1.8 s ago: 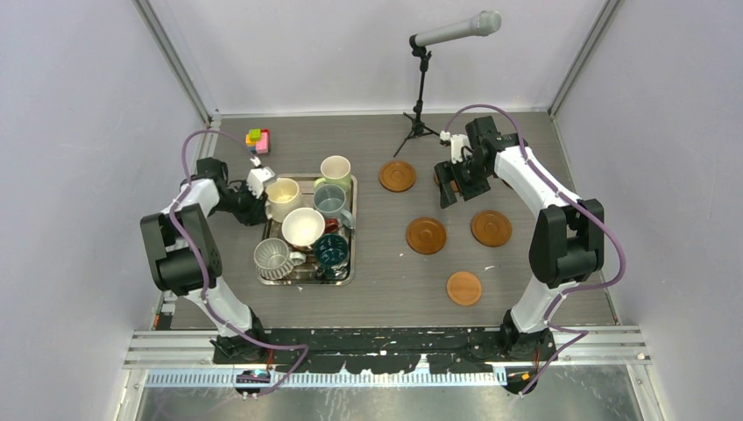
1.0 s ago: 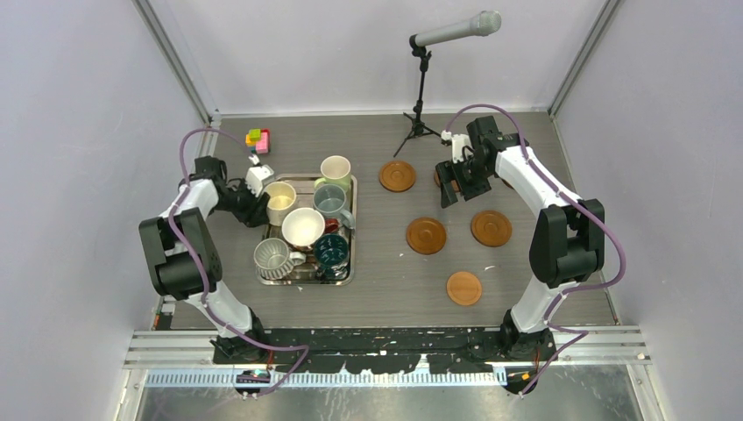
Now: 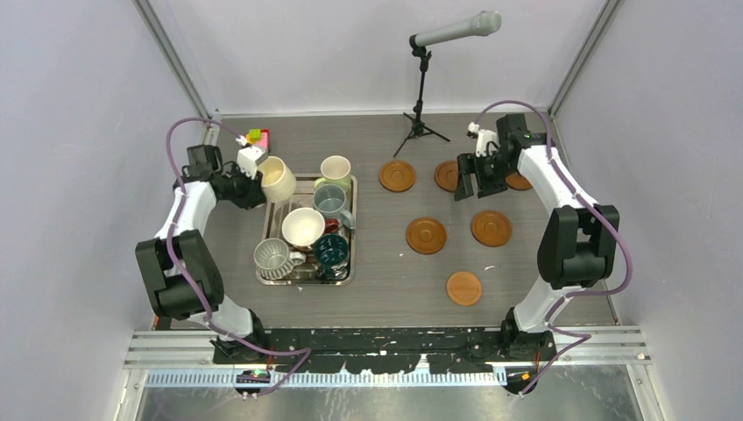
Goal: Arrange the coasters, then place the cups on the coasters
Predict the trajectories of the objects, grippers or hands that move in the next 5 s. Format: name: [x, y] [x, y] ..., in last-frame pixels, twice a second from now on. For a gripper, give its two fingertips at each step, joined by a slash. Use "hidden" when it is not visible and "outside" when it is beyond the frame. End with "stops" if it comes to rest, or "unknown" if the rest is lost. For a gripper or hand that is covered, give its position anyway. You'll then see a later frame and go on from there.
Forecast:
cream mug: [274, 180] [302, 150] [374, 153] [392, 167] stops
robot's left gripper: [262, 196]/[266, 199] [291, 165]/[295, 169] [363, 165]/[366, 169] [376, 176]/[379, 180] [380, 177]/[383, 180] [382, 177]/[385, 180] [383, 177]/[386, 180] [383, 177]/[386, 180] [379, 173]/[389, 183] [361, 149]/[382, 172] [272, 153]/[295, 171]
robot's right gripper: [456, 198]/[477, 196] [481, 184]/[505, 185] [491, 182]/[514, 190] [489, 185]/[512, 193] [488, 186]/[511, 193] [487, 187]/[510, 194] stops

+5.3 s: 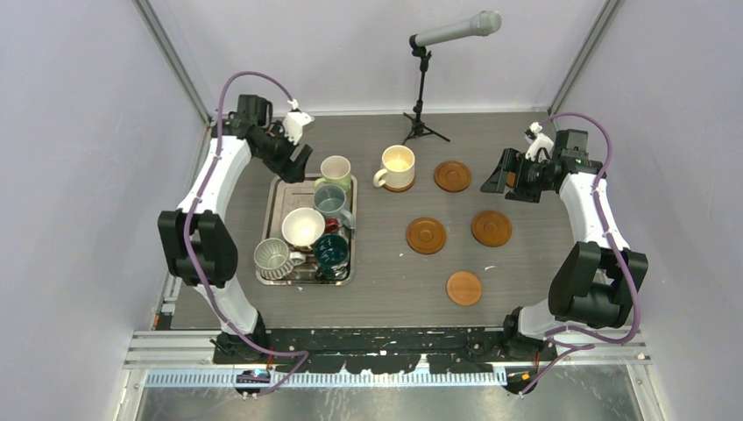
light green mug: [334, 174] [334, 174] [334, 174] [334, 174] [334, 174] [324, 167] [360, 173] [400, 183] [429, 212] [430, 224] [430, 224]
robot's left gripper: [289, 163]/[305, 179] [310, 173]/[321, 184] [312, 174]/[319, 180] [314, 175]/[320, 181] [318, 184]/[323, 189] [313, 184]/[315, 186] [312, 150]/[315, 152] [382, 201]/[385, 204] [409, 225]/[412, 228] [414, 239]/[417, 242] [415, 240]/[418, 243]
robot's right gripper: [483, 189]/[505, 196] [483, 189]/[505, 196] [483, 189]/[506, 196] [483, 190]/[506, 196] [483, 190]/[506, 197] [484, 193]/[506, 199] [488, 192]/[511, 199] [494, 188]/[517, 198] stops

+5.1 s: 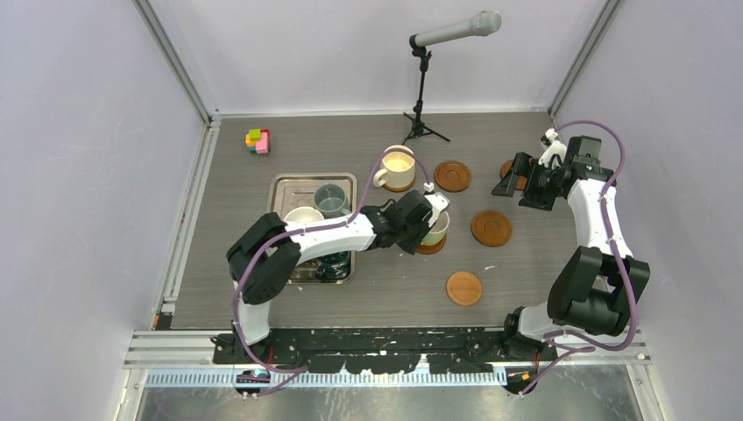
grey-blue mug: [332, 205] [332, 205] [332, 205] [332, 205] [332, 205] [332, 205] [332, 205] [332, 205] [331, 201] [331, 199] [331, 184]
robot's left gripper: [414, 240]/[418, 242] [412, 235]/[421, 242] [396, 216]/[422, 239] [307, 165]/[339, 175] [264, 170]/[298, 170] [260, 171]/[294, 168] [260, 173]/[293, 169] [260, 173]/[293, 169] [260, 173]/[293, 169] [256, 174]/[289, 169] [249, 174]/[283, 166]
robot's right gripper: [494, 192]/[518, 202] [494, 192]/[518, 202] [493, 193]/[517, 201] [458, 163]/[484, 162] [364, 188]/[386, 173] [345, 217]/[359, 205] [343, 221]/[355, 210] [343, 223]/[350, 216] [345, 220]/[349, 216] [343, 209]/[347, 205] [347, 193]/[351, 189]

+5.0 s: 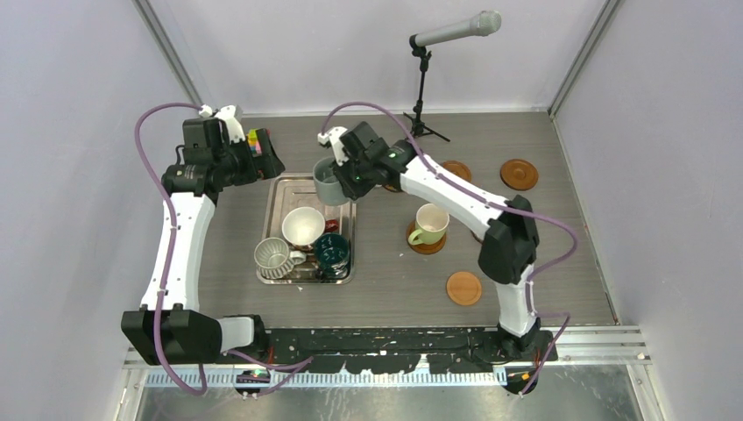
grey-blue mug: [331, 183] [429, 154] [499, 152] hidden hidden hidden hidden hidden hidden hidden [525, 165]
robot's left gripper: [249, 174]/[283, 166] [249, 173]/[282, 165] [249, 173]/[282, 164] [246, 170]/[278, 161] [246, 170]/[278, 160] [246, 170]/[279, 161] [246, 171]/[278, 161] [246, 171]/[278, 162] [246, 171]/[278, 162] [245, 172]/[278, 164] [253, 193]/[283, 201]
robot's right gripper: [347, 192]/[352, 188] [434, 169]/[440, 168] [519, 166]/[525, 168] [520, 164]/[526, 167] [521, 169]/[527, 171] [522, 171]/[528, 173] [518, 177]/[523, 179] [517, 176]/[522, 179] [512, 171]/[526, 177] [512, 164]/[533, 174] [499, 161]/[526, 169]

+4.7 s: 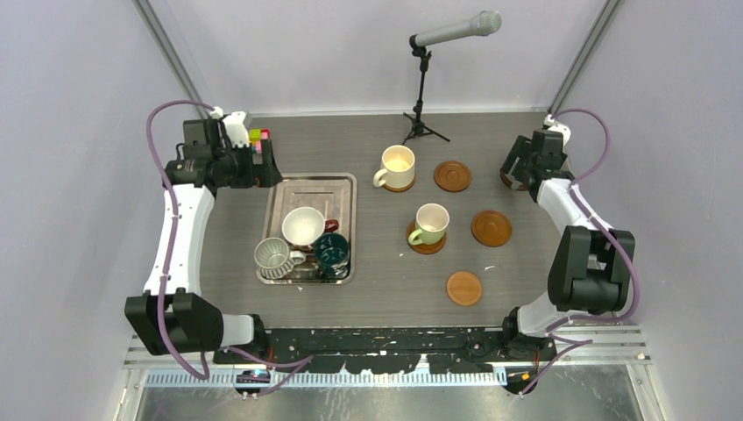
red cup with white interior: [306, 228] [306, 228] [306, 228] [306, 228] [306, 228] [305, 229] [303, 228] [304, 218] [306, 195] [325, 167] [410, 146]
robot's left gripper: [248, 178]/[281, 177] [258, 197]/[286, 205] [267, 202]/[294, 206] [271, 206]/[297, 207] [269, 206]/[295, 205] [255, 202]/[284, 198] [251, 202]/[280, 197] [249, 202]/[278, 196] [247, 202]/[275, 195] [247, 197]/[275, 189] [250, 196]/[277, 186]
robot's right gripper: [510, 166]/[535, 177] [472, 150]/[498, 151] [366, 194]/[378, 174] [339, 218]/[341, 196] [335, 234]/[331, 213] [331, 239]/[327, 224] [328, 232]/[327, 228] [327, 222]/[328, 217] [326, 206]/[329, 201] [344, 186]/[347, 182] [429, 163]/[435, 161]

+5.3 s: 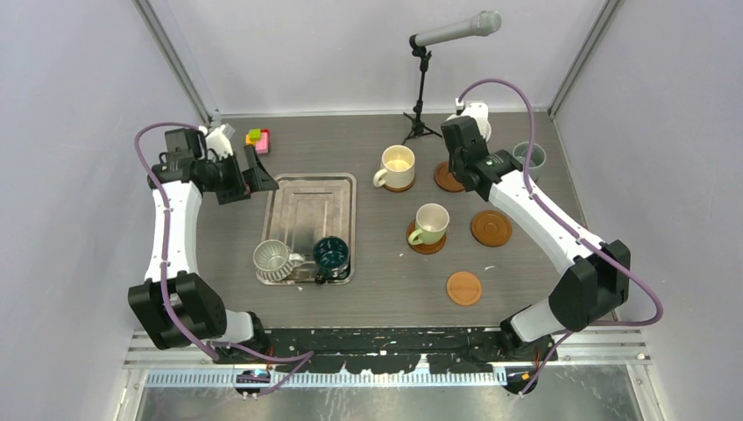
red cup with white interior: [471, 131] [478, 136] [471, 145] [466, 152] hidden hidden hidden [456, 165] [456, 166] [456, 166] hidden
robot's left gripper: [250, 195]/[277, 185] [250, 194]/[277, 184] [248, 193]/[276, 184] [250, 194]/[277, 185] [250, 193]/[277, 184] [252, 193]/[278, 183] [252, 193]/[278, 183] [252, 193]/[278, 183] [252, 193]/[278, 183] [251, 194]/[278, 186] [244, 208]/[272, 211]
robot's right gripper: [462, 159]/[468, 160] [462, 160]/[468, 161] [457, 164]/[462, 166] [452, 170]/[457, 172] [449, 174]/[454, 176] [448, 178]/[453, 180] [446, 180]/[451, 182] [445, 180]/[452, 183] [442, 181]/[457, 186] [444, 180]/[462, 186] [443, 170]/[466, 175]

